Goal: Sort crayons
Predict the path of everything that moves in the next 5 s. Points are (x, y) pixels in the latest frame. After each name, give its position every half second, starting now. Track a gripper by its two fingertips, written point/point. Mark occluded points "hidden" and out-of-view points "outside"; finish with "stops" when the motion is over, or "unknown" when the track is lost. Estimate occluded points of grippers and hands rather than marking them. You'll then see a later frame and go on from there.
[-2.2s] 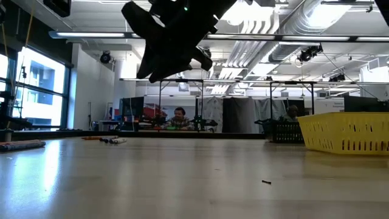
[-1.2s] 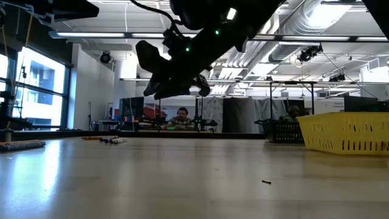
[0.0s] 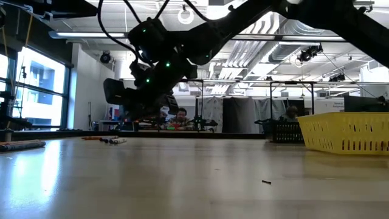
robot's right gripper: (122, 116)/(131, 118) (125, 124)/(133, 126) (125, 125)/(133, 128) (115, 104)/(123, 108) (123, 112)/(130, 116) (129, 102)/(135, 104) (123, 127)/(130, 129) (116, 131)/(124, 133) (121, 136)/(129, 137) (119, 133)/(127, 135) (117, 131)/(126, 133)

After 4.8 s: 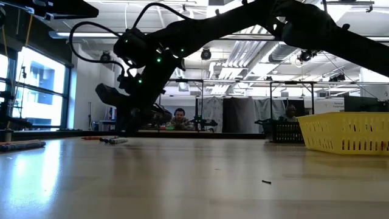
dark gray crayon: (121, 141) (120, 141) (128, 141) (146, 141) (204, 97) (258, 78) (283, 91) (291, 97) hidden hidden hidden
robot's left gripper: (98, 14)/(99, 12) (98, 14)/(99, 12) (98, 14)/(99, 12) (98, 14)/(99, 12) (98, 14)/(99, 13) (98, 16)/(99, 14) (102, 19)/(104, 17) (106, 27)/(109, 26) (108, 31)/(111, 30) (108, 32)/(111, 31) (111, 31)/(113, 28)
robot's right gripper: (117, 132)/(126, 133) (120, 136)/(128, 138) (127, 144)/(135, 144) (151, 148)/(152, 148) (205, 95)/(205, 95) (253, 81)/(253, 81) (279, 93)/(279, 93) (284, 106)/(284, 106) (286, 111)/(286, 111) (281, 113)/(286, 112) (257, 92)/(262, 95)

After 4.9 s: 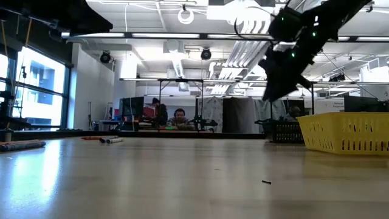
orange crayon: (16, 144) (16, 144) (16, 144) (16, 144) (16, 144) (16, 144) (15, 144) (13, 143) (11, 141) (9, 139) (67, 115)
blue crayon: (22, 146) (22, 146) (22, 146) (22, 146) (22, 146) (22, 146) (22, 146) (31, 146) (52, 147) (74, 147) (96, 148)
red crayon: (26, 144) (26, 144) (26, 144) (26, 144) (26, 144) (26, 144) (32, 144) (44, 144) (63, 144) (82, 144) (101, 145)
robot's left gripper: (111, 29)/(113, 27) (121, 32)/(123, 29) (65, 95)/(67, 93) (17, 113)/(22, 113) outside outside outside outside outside outside (56, 113)/(56, 113)
robot's right gripper: (263, 100)/(269, 101) (248, 77)/(252, 80) (251, 79)/(256, 82) (260, 84)/(263, 87) (261, 85)/(264, 87) (262, 85)/(265, 87) (262, 85)/(265, 87) (262, 85)/(265, 87) (263, 86)/(266, 88) (263, 79)/(266, 81) (285, 49)/(290, 52)

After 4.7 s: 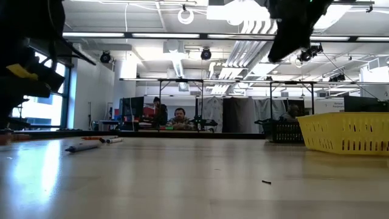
orange crayon: (9, 138) (107, 100) (205, 63) (279, 56) (323, 70) (324, 95) hidden hidden hidden hidden hidden
blue crayon: (82, 147) (105, 148) (129, 148) (144, 149) (150, 149) stops
red crayon: (90, 144) (109, 145) (128, 146) (142, 146) (150, 146) (155, 146) stops
robot's left gripper: outside (123, 76)/(123, 76) (218, 43)/(218, 43) (285, 65)/(285, 65) (328, 75)/(328, 75) (324, 98)/(324, 98) (319, 101)/(327, 96) (279, 76)/(282, 70) (185, 102)/(189, 101) (157, 127)/(162, 127) (153, 129)/(158, 129)
robot's right gripper: (270, 58)/(273, 61) (290, 58)/(294, 61) (303, 67)/(306, 68) (309, 70)/(311, 70) (316, 72)/(318, 72) (317, 72)/(319, 72) (317, 72)/(319, 72) (316, 72)/(319, 72) (312, 71)/(314, 71) stops

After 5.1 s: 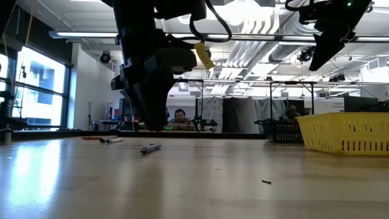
blue crayon: (151, 148) (151, 148) (151, 148) (150, 148) (150, 149) (149, 149) (148, 149) (159, 136) (210, 95) (264, 45) (271, 32)
robot's left gripper: (153, 129)/(158, 129) (152, 130)/(156, 130) (158, 129)/(166, 128) (154, 130)/(167, 128) (144, 151)/(157, 149) (141, 150)/(145, 150) (140, 152)/(140, 152) (150, 143)/(150, 143) (207, 100)/(207, 100) (270, 38)/(271, 38) (263, 41)/(263, 41)
robot's right gripper: (312, 71)/(314, 71) (312, 71)/(314, 71) (317, 73)/(318, 73) (322, 73)/(323, 75) (322, 73)/(323, 75) (322, 73)/(323, 75) (322, 73)/(323, 75) (322, 73)/(323, 75) (322, 73)/(323, 75) (306, 66)/(307, 69) (283, 52)/(286, 56)

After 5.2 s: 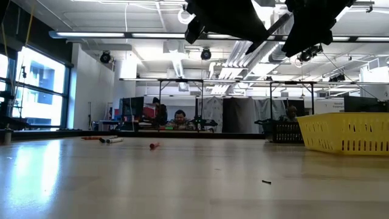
blue crayon: (268, 33) (271, 29) (255, 33) (249, 28) (260, 11) (264, 4) hidden hidden hidden hidden hidden
robot's left gripper: (262, 40)/(262, 40) (267, 35)/(267, 35) (253, 39)/(253, 39) (248, 29)/(248, 29) (259, 16)/(259, 16) (265, 10)/(265, 10) (264, 12)/(270, 8) (257, 20)/(268, 13) (249, 31)/(259, 25) (252, 15)/(262, 7) (252, 12)/(262, 3)
robot's right gripper: (284, 52)/(287, 57) (280, 52)/(284, 56) (270, 68)/(272, 74) (282, 21)/(279, 35) outside/(261, 7) outside/(254, 3) (256, 5)/(256, 6) (317, 48)/(317, 48) outside outside outside

